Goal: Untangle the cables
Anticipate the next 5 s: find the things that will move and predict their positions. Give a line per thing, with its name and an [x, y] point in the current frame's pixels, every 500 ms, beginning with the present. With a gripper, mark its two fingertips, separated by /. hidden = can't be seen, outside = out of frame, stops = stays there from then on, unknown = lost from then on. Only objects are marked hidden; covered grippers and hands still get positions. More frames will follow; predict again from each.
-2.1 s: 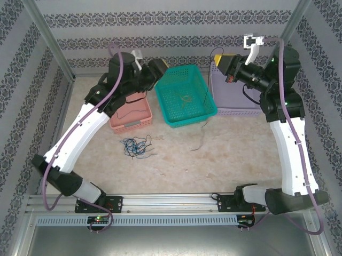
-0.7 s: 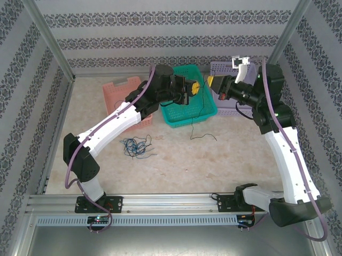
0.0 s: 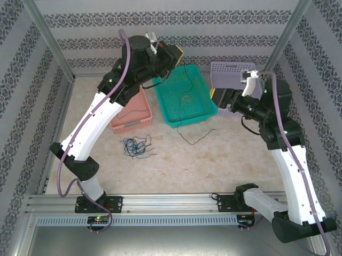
black cable: [190, 109] [192, 111] [194, 112] [209, 106] [251, 101] [245, 124] [235, 132] [237, 128] [238, 124] [240, 114] [246, 79]
purple basket: [237, 89] [237, 89] [237, 89] [237, 89] [237, 89] [237, 89] [237, 89] [237, 94] [236, 99] [236, 103] [236, 103]
robot's left gripper: [181, 53]/[181, 52] [199, 56]/[199, 56] [201, 56]/[201, 56] [186, 57]/[198, 50] [202, 82]/[208, 79] [212, 108]/[217, 106] [189, 117]/[194, 116] [180, 117]/[184, 115] [180, 117]/[183, 115] [162, 115]/[174, 113] [156, 120]/[169, 117]
robot's right gripper: [211, 91]/[220, 92] [194, 75]/[205, 73] [197, 73]/[197, 73] [225, 64]/[226, 64] [273, 49]/[274, 49] [258, 67]/[259, 67] [229, 100]/[229, 100] [222, 113]/[222, 113] [225, 116]/[225, 116] [254, 52]/[255, 52] outside

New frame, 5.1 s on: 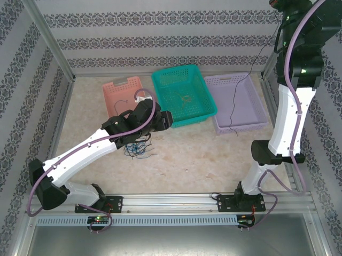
black cable: [247, 72] [241, 84] [235, 96] [230, 106] stops
blue cable: [136, 149] [136, 149] [136, 149] [136, 149] [136, 149] [136, 149] [134, 151] [133, 152] [133, 154] stops
robot's left gripper: [156, 119]/[169, 117] [153, 121]/[166, 119] [154, 122]/[167, 120] [150, 123]/[163, 121] [122, 142]/[131, 135] [126, 151]/[131, 146] [129, 155]/[129, 154] [125, 150]/[125, 149] [126, 152]/[127, 152] [125, 157]/[125, 157] [125, 156]/[125, 156]
robot's right gripper: outside outside [248, 54]/[249, 54] [235, 79]/[244, 85] [210, 94]/[219, 96] [150, 156]/[160, 155] [146, 153]/[148, 154] [166, 148]/[166, 148] [152, 141]/[160, 144] [144, 143]/[152, 149] [147, 142]/[148, 142]

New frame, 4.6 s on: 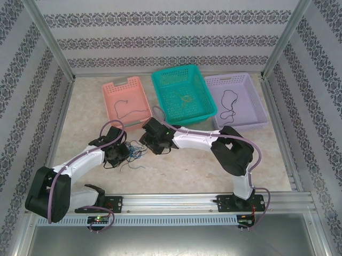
black cable: [135, 151] [136, 148] [191, 134] [200, 140] [200, 143] [200, 150] [201, 152] [196, 152] [189, 154] [185, 156] [181, 157]
black cable: [131, 152] [131, 150] [129, 145] stops
blue cable: [131, 155] [130, 153] [125, 148] [126, 147] [122, 148] stops
blue cable: [134, 153] [133, 150] [131, 144] stops
robot's left gripper: [125, 157]/[125, 157] [124, 154]/[124, 154] [119, 148]/[120, 148] [120, 146]/[124, 143] [140, 136]/[150, 131] [177, 153]/[188, 155] [184, 159]/[192, 161] [183, 159]/[183, 159] [163, 154]/[163, 154] [157, 154]/[157, 154] [155, 154]/[155, 154]
robot's right gripper: [143, 142]/[151, 148] [155, 142]/[155, 142] [211, 125]/[211, 126] [222, 120]/[222, 121] [215, 126]/[216, 126] [218, 134]/[218, 134] [218, 140]/[219, 140] [218, 142]/[219, 142] [207, 148]/[218, 152] [193, 145]/[205, 140] [195, 150]/[204, 141]

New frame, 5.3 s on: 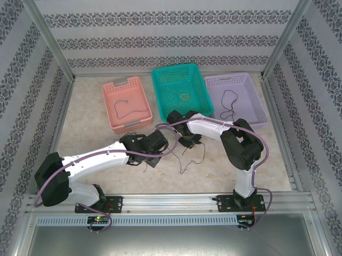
black cable: [179, 158] [178, 159] [176, 159] [175, 156] [216, 118] [243, 92] [242, 87] [236, 89] [231, 96] [229, 98] [226, 99]
robot's left gripper: [153, 155]/[154, 155] [151, 155]/[151, 155] [150, 155]/[150, 155] [149, 155]/[149, 155] [172, 148]/[172, 148] [227, 113]/[227, 113] [229, 110]/[229, 110] [225, 108]/[234, 110] [230, 88]/[242, 91] [230, 91]/[240, 94] [181, 96]/[193, 96]
robot's right gripper: [192, 144]/[195, 141] [198, 141]/[199, 141] [194, 151]/[202, 142] [198, 136]/[198, 135] [245, 77]/[246, 77] [266, 43]/[266, 43] [258, 46]/[259, 47] [249, 70]/[249, 70] [245, 75]/[245, 75] [247, 73]/[248, 74] [236, 74]/[245, 81]

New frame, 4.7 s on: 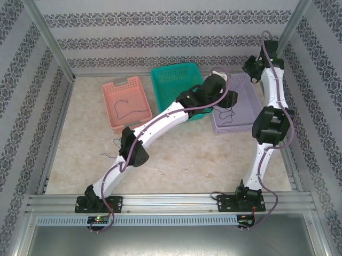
black cable: [129, 143] [129, 143] [129, 143] [129, 143] [130, 143] [137, 146] [149, 142] [161, 135] [183, 141] [185, 141] [187, 141]
blue cable: [122, 147] [122, 147] [122, 147] [122, 147] [123, 147] [131, 150] [140, 147] [149, 142] [171, 148] [174, 148] [174, 148]
blue cable: [130, 145] [130, 145] [130, 145] [130, 145] [131, 145] [140, 149] [146, 148] [152, 144] [174, 151] [181, 149] [182, 149]
robot's left gripper: [221, 93]/[233, 95] [146, 105]/[156, 101] [105, 151]/[112, 142] [116, 146]/[120, 138] [120, 146]/[124, 139] [130, 152]/[136, 146] [129, 144]/[129, 144] [143, 134]/[143, 134] [127, 146]/[129, 145] [141, 153]/[150, 147] [160, 162]/[167, 157]
robot's right gripper: [246, 69]/[248, 71] [232, 79]/[240, 85] [157, 140]/[167, 141] [135, 138]/[142, 142] [137, 140]/[138, 141] [144, 142]/[145, 143] [169, 137]/[169, 138] [197, 128]/[197, 128] [207, 133]/[207, 133] stops

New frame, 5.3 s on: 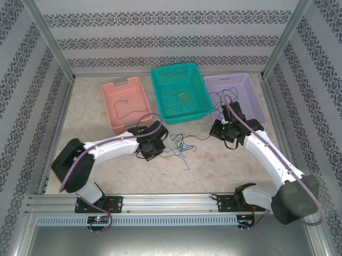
black cable: [188, 141] [191, 139] [204, 142] [210, 143] [209, 144] stops
blue cable: [174, 148] [150, 140] [116, 129] [127, 133] [137, 130] [147, 126] [155, 127] [162, 131] [168, 136] [172, 141] [173, 144]
blue cable: [181, 149] [173, 141] [195, 148] [206, 148] stops
robot's left gripper: [159, 152]/[159, 152] [117, 134]/[118, 134] [96, 126]/[96, 126] [111, 122]/[111, 122] [131, 115]/[131, 115] [137, 115]/[137, 114] [138, 116]/[138, 116] [139, 116]/[139, 116] [135, 126]/[141, 116] [139, 160]/[145, 152] [147, 156]/[149, 145]
robot's right gripper: [214, 132]/[214, 132] [226, 133]/[226, 133] [231, 133]/[231, 133] [230, 131]/[237, 133] [202, 120]/[210, 121] [164, 126]/[174, 124] [162, 124]/[171, 125] [158, 120]/[158, 120] [185, 132]/[185, 132] [203, 151]/[203, 151] [206, 155]/[207, 155]

